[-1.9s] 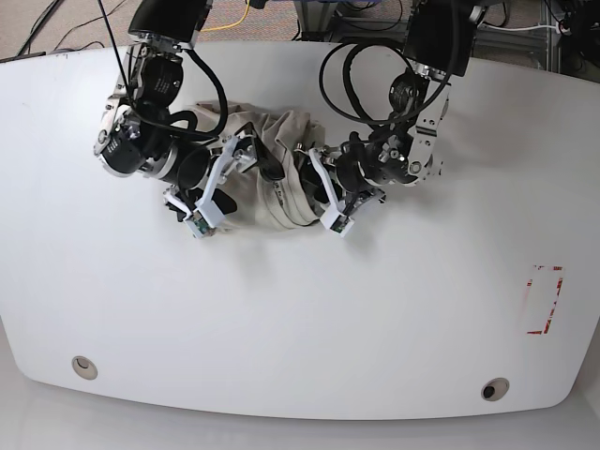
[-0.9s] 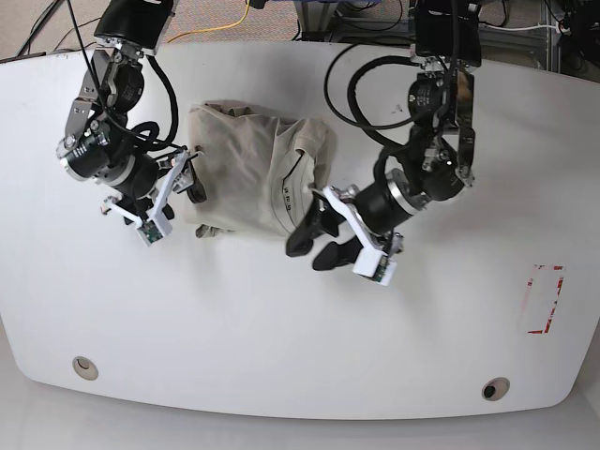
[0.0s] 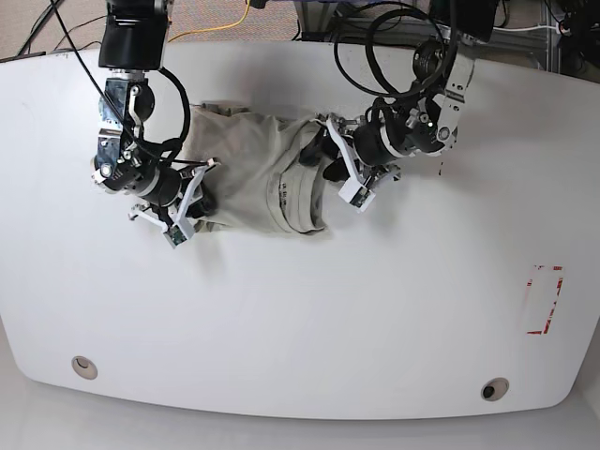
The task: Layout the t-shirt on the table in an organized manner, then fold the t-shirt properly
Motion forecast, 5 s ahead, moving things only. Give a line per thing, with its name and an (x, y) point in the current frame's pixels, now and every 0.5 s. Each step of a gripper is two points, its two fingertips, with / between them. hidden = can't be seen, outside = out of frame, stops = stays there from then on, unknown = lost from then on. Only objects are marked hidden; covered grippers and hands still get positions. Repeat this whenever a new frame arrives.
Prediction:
beige t-shirt: (257, 171) (280, 171) (294, 176) (291, 183) (291, 183) (288, 182) (291, 182) (298, 183) (297, 183) (297, 183) (335, 190)
robot's left gripper: (324, 186)/(304, 173) (348, 219)/(331, 208) (341, 245)/(326, 230) (318, 266)/(302, 247) (306, 183)/(288, 165) (314, 158)/(297, 142) (357, 184)/(340, 168) (366, 195)/(348, 179) (359, 282)/(334, 274) (265, 251)/(241, 240) (293, 221)/(271, 210)
robot's right gripper: (214, 212)/(205, 216) (227, 185)/(219, 189) (247, 180)/(238, 185) (238, 201)/(228, 207) (226, 199)/(217, 205) (233, 181)/(225, 186) (246, 165)/(237, 170) (249, 173)/(240, 178) (212, 191)/(202, 198) (153, 211)/(142, 215) (147, 214)/(136, 218)

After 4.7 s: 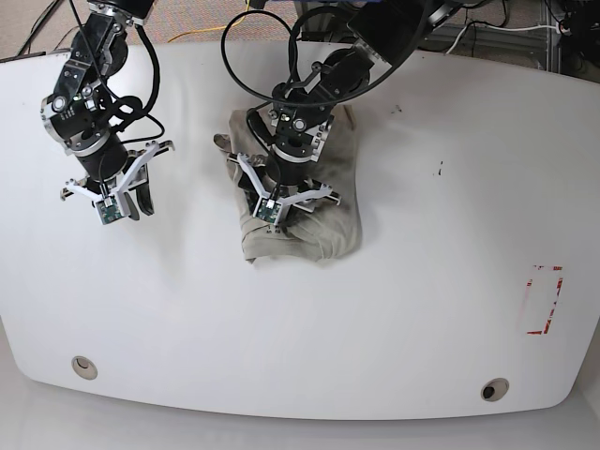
beige t-shirt: (297, 183) (360, 195) (443, 194) (535, 178) (579, 170) (586, 170) stops
robot's left gripper: (275, 234)/(251, 224) (320, 225)/(299, 213) (427, 222)/(409, 207) (520, 212)/(503, 198) (571, 197)/(554, 184) (584, 214)/(566, 203) (572, 273)/(551, 265) (496, 255)/(472, 250) (449, 165)/(423, 158) (441, 57)/(415, 48) outside
robot's right gripper: (150, 214)/(139, 218) (148, 214)/(137, 218) (150, 213)/(140, 216) (155, 208)/(145, 212) (162, 196)/(152, 200) (167, 196)/(156, 200) (159, 211)/(148, 215) (190, 224)/(179, 229) (195, 168)/(185, 171) (184, 73)/(174, 76) outside/(186, 1)

